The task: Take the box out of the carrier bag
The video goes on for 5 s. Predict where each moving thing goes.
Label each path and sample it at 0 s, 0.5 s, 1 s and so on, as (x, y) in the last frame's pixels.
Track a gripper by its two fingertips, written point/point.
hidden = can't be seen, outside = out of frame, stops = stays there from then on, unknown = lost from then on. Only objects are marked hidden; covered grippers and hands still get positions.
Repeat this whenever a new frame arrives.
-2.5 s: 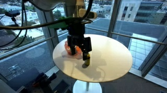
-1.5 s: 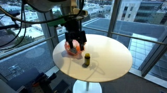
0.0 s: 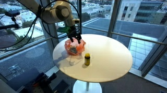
gripper: (80, 44)/(73, 42) (80, 44)/(73, 43) (81, 44)/(74, 44) (80, 45)/(72, 45) (79, 45)/(72, 45) (79, 46)/(71, 46) (78, 46)/(70, 46) (78, 47)/(70, 47) (77, 48)/(69, 48) (76, 49)/(70, 49) (77, 48)/(71, 48)

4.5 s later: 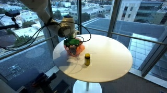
small teal and white box: (73, 51) (75, 49) (78, 45) (81, 40) (85, 38) (91, 41) (91, 45) (90, 48) (89, 48) (90, 48) (92, 48)
gripper: (76, 49)/(70, 49) (77, 47)/(71, 48) (78, 41)/(72, 41) (82, 36)/(76, 36) (88, 34)/(82, 34) (94, 37)/(88, 36) (94, 42)/(87, 41) (92, 44)/(86, 43) (92, 44)/(86, 44) (91, 44)/(86, 44) (94, 44)/(88, 43)

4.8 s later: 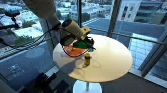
small teal and white box: (91, 48) (93, 47) (96, 48) (99, 51) (100, 54) (99, 57) (99, 58) (99, 57) (100, 57) stops
gripper: (93, 45)/(87, 44) (95, 43)/(89, 42) (98, 44)/(92, 43) (102, 47)/(96, 45) (103, 52)/(97, 50) (102, 54)/(96, 51) (102, 55)/(97, 52) (103, 55)/(96, 51) (103, 55)/(95, 51) (99, 54)/(91, 50) (97, 51)/(89, 48)

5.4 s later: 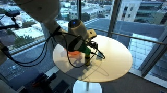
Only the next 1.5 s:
gripper: (94, 49)/(86, 46) (91, 48)/(83, 45) (89, 46)/(80, 44) (88, 43)/(79, 41)

